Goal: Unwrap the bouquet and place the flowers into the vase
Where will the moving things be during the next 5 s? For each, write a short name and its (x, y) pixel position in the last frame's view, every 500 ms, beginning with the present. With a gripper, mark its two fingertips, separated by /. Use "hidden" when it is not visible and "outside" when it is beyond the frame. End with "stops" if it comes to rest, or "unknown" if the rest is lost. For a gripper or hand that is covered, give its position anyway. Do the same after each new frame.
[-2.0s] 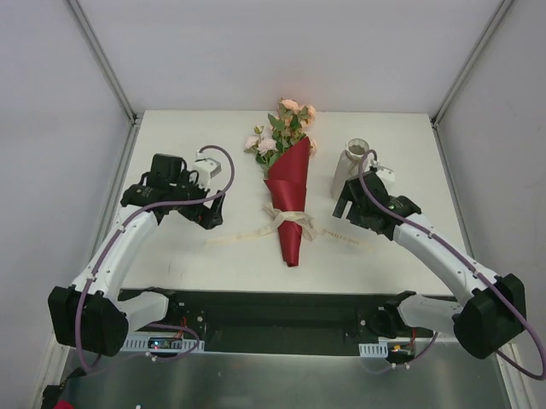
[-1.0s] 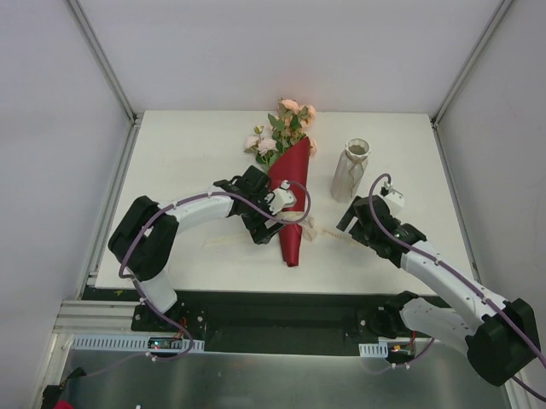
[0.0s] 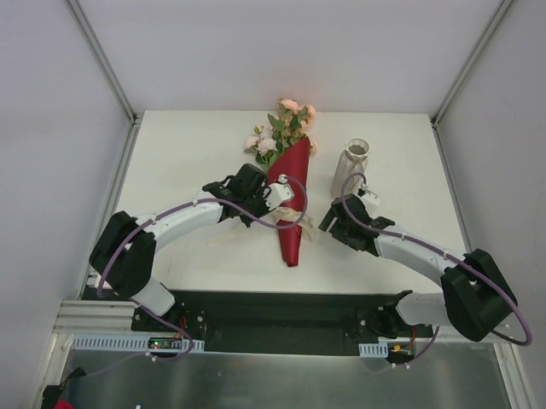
cream ribbon: (289, 222) (285, 220) (285, 220) (280, 219) (273, 216) (270, 216) (263, 223) (262, 225) (282, 226) (294, 227) (294, 227)
robot's left gripper: (257, 216)/(258, 217) (235, 205)/(235, 206) (231, 211)/(232, 212) (212, 207)/(213, 208) (210, 208)/(211, 209) (207, 207)/(208, 208) (156, 197)/(157, 197) (151, 187)/(181, 202) (189, 185)/(215, 202) (175, 203)/(202, 216) (175, 204)/(202, 217)
robot's right gripper: (323, 225)/(344, 237) (314, 224)/(335, 237) (315, 223)/(334, 236) (318, 230)/(336, 230) (301, 231)/(320, 223) (312, 219)/(312, 219) (385, 203)/(386, 203) (390, 203)/(419, 217) (294, 238)/(321, 220) (269, 268)/(282, 240) (276, 259)/(287, 233)

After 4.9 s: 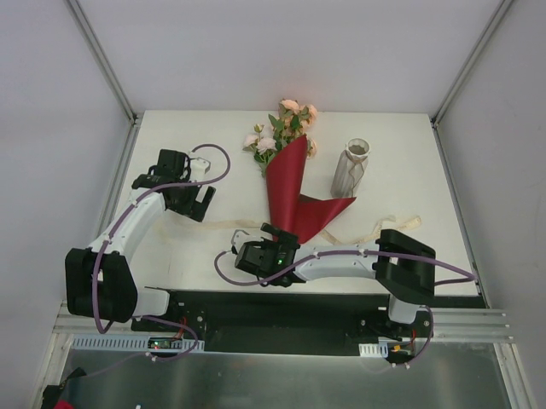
red and brown wrapping paper: (297, 201) (298, 199) (299, 199) (289, 189) (289, 190) (288, 191) (288, 191) (282, 194) (267, 193) (269, 214) (267, 220)
robot's left gripper: (175, 204)/(202, 216) (175, 203)/(202, 216) (176, 204)/(203, 217) (176, 204)/(203, 217) (176, 204)/(203, 216) (177, 203)/(204, 216) (177, 203)/(204, 216) (177, 203)/(204, 216) (176, 202)/(203, 215) (191, 192)/(217, 208) (210, 187)/(233, 205)
robot's right gripper: (276, 260)/(287, 234) (279, 259)/(289, 233) (281, 257)/(291, 233) (268, 230)/(286, 210) (279, 238)/(305, 219) (266, 255)/(281, 231) (277, 236)/(287, 214) (260, 223)/(275, 204) (275, 219)/(308, 209) (291, 235)/(326, 234) (345, 199)/(378, 210)

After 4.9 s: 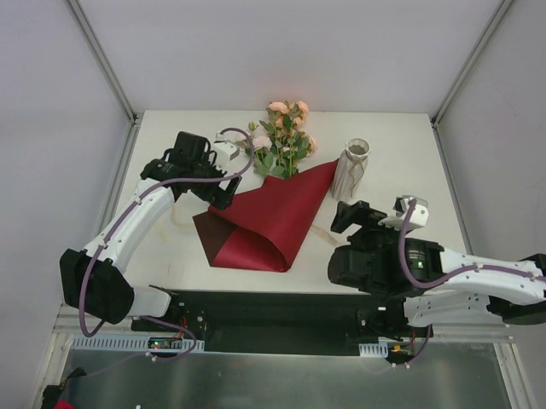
red and brown wrapping paper: (267, 220) (267, 220) (267, 220) (267, 220) (267, 219) (269, 214) (270, 219) (283, 221) (295, 223) stops
robot's left gripper: (207, 185)/(231, 203) (196, 188)/(220, 202) (173, 189)/(201, 200) (171, 191)/(198, 201) (170, 187)/(197, 197) (173, 190)/(199, 200) (223, 188)/(242, 201) (251, 188)/(267, 200) (255, 183)/(272, 193) (264, 185)/(275, 191) (267, 190)/(272, 192)
robot's right gripper: (341, 201)/(375, 212) (320, 222)/(356, 211) (246, 236)/(258, 208) (253, 236)/(258, 209) (249, 211)/(255, 188) (272, 187)/(291, 174) (296, 195)/(325, 183) (336, 196)/(369, 187) (376, 182)/(415, 186) (380, 180)/(422, 186) (375, 178)/(416, 181)

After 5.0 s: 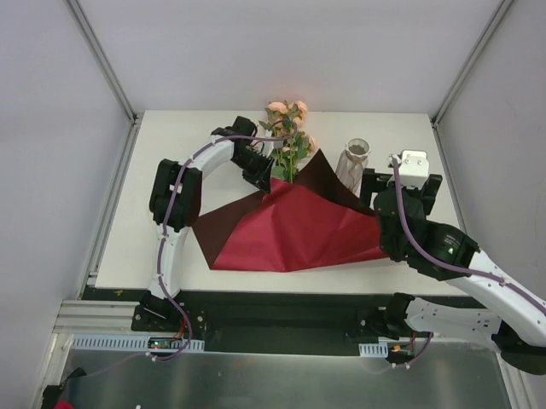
red and brown wrapping paper: (299, 224) (299, 224) (300, 226) (305, 235) (307, 239) (305, 253) (305, 258) stops
large peach rose stem: (282, 159) (282, 159) (282, 160) (282, 160) (282, 160) (282, 160) (282, 160) (282, 160) (279, 161) (270, 165) (261, 172)
pale pink rose stem: (265, 173) (265, 173) (265, 173) (265, 173) (265, 173) (265, 173) (265, 173) (265, 173) (260, 172) (255, 178) (250, 185)
robot's left gripper: (268, 190)/(271, 192) (269, 185)/(270, 185) (272, 191)/(273, 191) (268, 244)/(268, 245) (248, 258)/(248, 260) (246, 206)/(253, 239) (217, 213)/(234, 235) (202, 200)/(225, 216) stops
robot's right gripper: (374, 177)/(415, 181) (368, 173)/(410, 176) (370, 172)/(411, 174) (347, 161)/(387, 159) (307, 216)/(337, 207) (295, 253)/(322, 234) (280, 185)/(303, 177) (286, 180)/(300, 176) (289, 184)/(291, 184) (286, 175)/(287, 175) (289, 167)/(289, 167)

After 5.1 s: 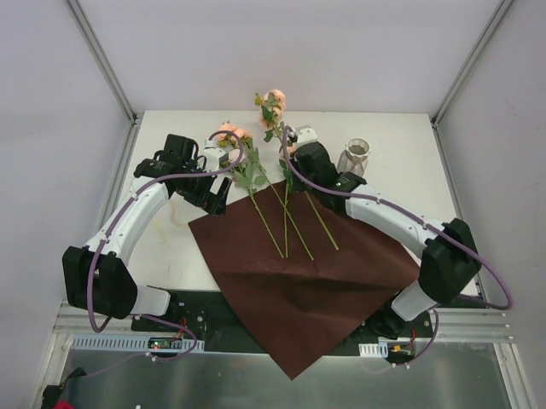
large peach rose stem: (290, 153) (291, 178) (292, 202) (291, 203) (292, 200) (310, 156) (342, 81) (372, 23) (384, 37) (378, 68) (369, 77)
robot's right gripper: (295, 175)/(295, 175) (300, 211)/(301, 211) (291, 217)/(299, 213) (284, 209)/(291, 205) (289, 204)/(289, 204) (286, 183)/(286, 183) (309, 105)/(310, 105) (377, 21)/(378, 21) (383, 41)/(383, 41) (373, 78)/(392, 79) (323, 140)/(344, 134)

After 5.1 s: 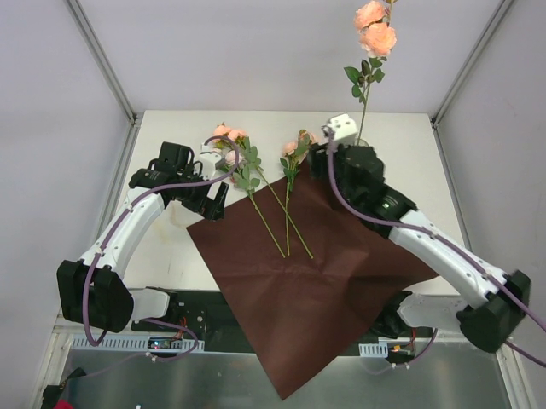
large peach rose stem: (258, 174) (258, 174) (258, 174) (259, 174) (255, 136) (301, 63) (358, 41) (380, 37) (372, 59) (347, 92) (330, 107)
pale pink rose stem: (249, 187) (249, 187) (249, 187) (245, 187) (238, 192) stops
robot's left gripper: (200, 201)/(223, 215) (197, 200)/(221, 213) (196, 202)/(220, 216) (196, 202)/(220, 216) (194, 202)/(219, 216) (189, 201)/(214, 212) (189, 199)/(214, 210) (190, 200)/(215, 210) (190, 200)/(215, 210) (190, 200)/(215, 210) (172, 194)/(200, 200)
robot's right gripper: (306, 154)/(326, 146) (265, 197)/(277, 188) (264, 199)/(275, 191) (269, 193)/(269, 193) (267, 159)/(268, 158) (305, 88)/(305, 88) (360, 66)/(361, 66) (376, 53)/(377, 53) (372, 84)/(375, 84) (362, 99)/(387, 97) (267, 171)/(282, 157)

